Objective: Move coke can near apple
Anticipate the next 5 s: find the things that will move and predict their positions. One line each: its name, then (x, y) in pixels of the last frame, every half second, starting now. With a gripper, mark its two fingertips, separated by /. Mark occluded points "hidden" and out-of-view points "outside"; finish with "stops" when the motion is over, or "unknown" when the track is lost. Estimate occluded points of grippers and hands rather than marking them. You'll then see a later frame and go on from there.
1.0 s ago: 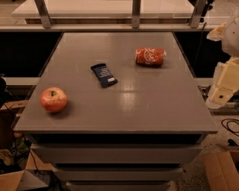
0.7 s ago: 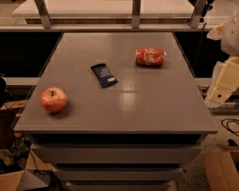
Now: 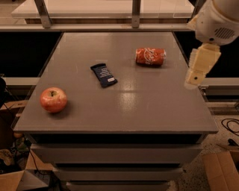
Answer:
robot gripper: (190, 87)/(188, 26) (180, 77)/(177, 23) (174, 72)/(171, 23) (162, 67)/(161, 26) (157, 67)/(157, 29) (153, 71)/(153, 34) (151, 73)/(149, 37) (149, 72)/(148, 41) (149, 66)/(149, 49) (149, 65)/(149, 51) (148, 65)/(147, 52)

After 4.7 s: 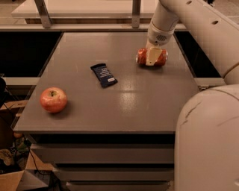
red coke can: (152, 57) (148, 58) (145, 59) (140, 65) (131, 77) (121, 87) (108, 92) (95, 97) (90, 96) (89, 94) (88, 94)
robot gripper: (150, 65)/(150, 51) (147, 66)/(145, 52) (145, 68)/(141, 53) (141, 73)/(135, 58) (135, 86)/(124, 71) (127, 96)/(112, 81) (116, 101)/(98, 86) (104, 105)/(84, 91) (99, 105)/(79, 91) (97, 103)/(78, 88) (96, 103)/(77, 88)

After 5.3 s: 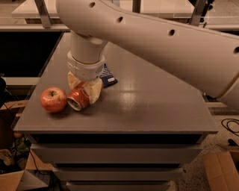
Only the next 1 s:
robot gripper: (92, 102)/(74, 88) (95, 102)/(69, 83) (107, 100)/(57, 69)

